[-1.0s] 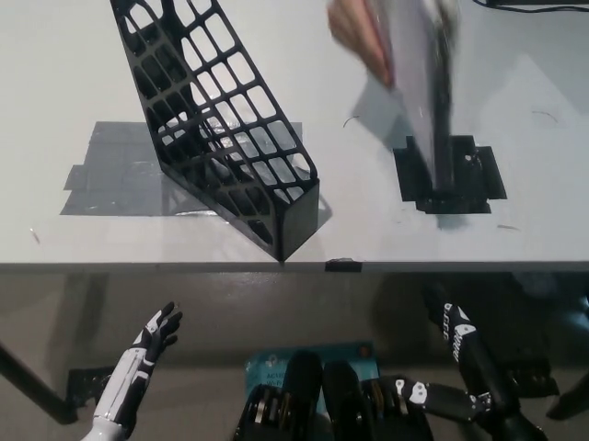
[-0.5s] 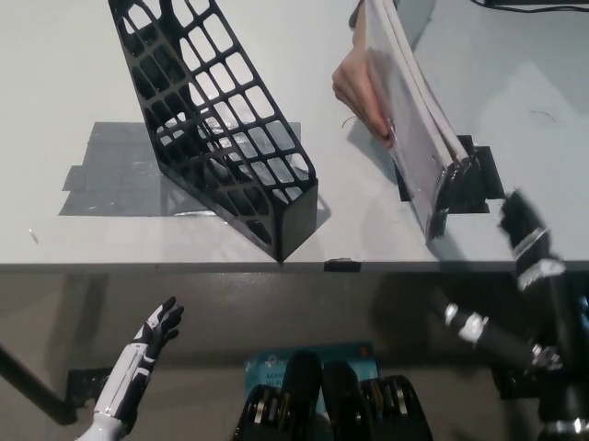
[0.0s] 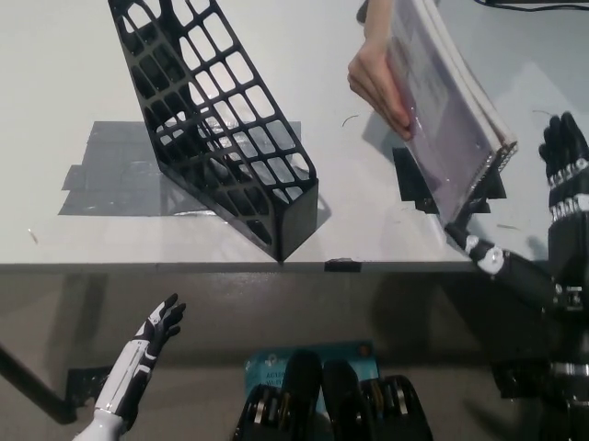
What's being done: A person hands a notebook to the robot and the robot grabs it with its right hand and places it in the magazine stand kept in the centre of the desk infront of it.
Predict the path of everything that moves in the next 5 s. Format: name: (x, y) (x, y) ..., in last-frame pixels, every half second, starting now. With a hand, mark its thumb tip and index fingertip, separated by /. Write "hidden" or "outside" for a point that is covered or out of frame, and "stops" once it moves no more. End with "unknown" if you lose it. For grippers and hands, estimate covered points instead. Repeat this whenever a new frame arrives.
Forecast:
purple spiral notebook: (446, 94) (461, 89) (453, 79) (442, 77) (422, 89) (440, 69) (432, 16) (340, 17) (269, 49) (251, 66) (211, 115)
left robot hand: (163, 305)/(177, 295) (163, 305)/(177, 295) (163, 300)/(177, 290) (163, 297)/(177, 287) (164, 294)/(178, 284) (164, 293)/(178, 283) (163, 292)/(177, 282) (164, 289)/(178, 279) stops
right robot hand: (447, 227)/(567, 114) (417, 179)/(525, 62) (404, 130)/(507, 19) (404, 102)/(477, 24) (397, 106)/(461, 61) (446, 67)/(500, 28) (486, 11)/(533, 4) (384, 0)/(430, 0) (278, 0)/(327, 0) (257, 10)/(304, 3) (209, 43)/(253, 11)
human hand: (424, 92)/(409, 135) (436, 85)/(422, 128) (420, 74)/(406, 115) (404, 72)/(391, 111) (384, 84)/(375, 126) outside outside outside outside outside outside

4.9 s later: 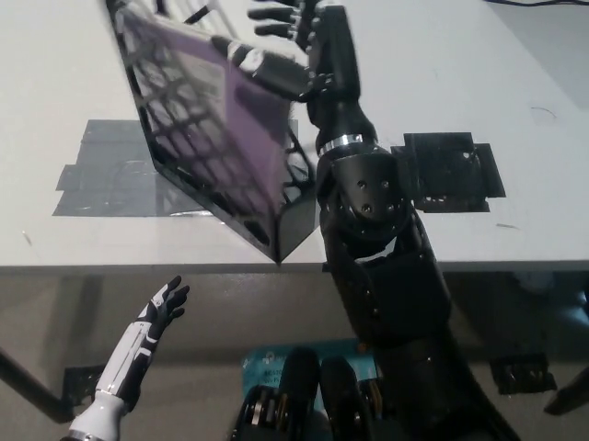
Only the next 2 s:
purple spiral notebook: (214, 114) (202, 118) stops
left robot hand: (167, 287)/(180, 277) (167, 284)/(180, 274) (168, 287)/(181, 277) (169, 301)/(182, 291) (169, 303)/(183, 293)
right robot hand: (213, 40)/(248, 14) (193, 55)/(272, 0) (344, 28)/(440, 4) (463, 178)/(560, 59) (414, 321)/(477, 222)

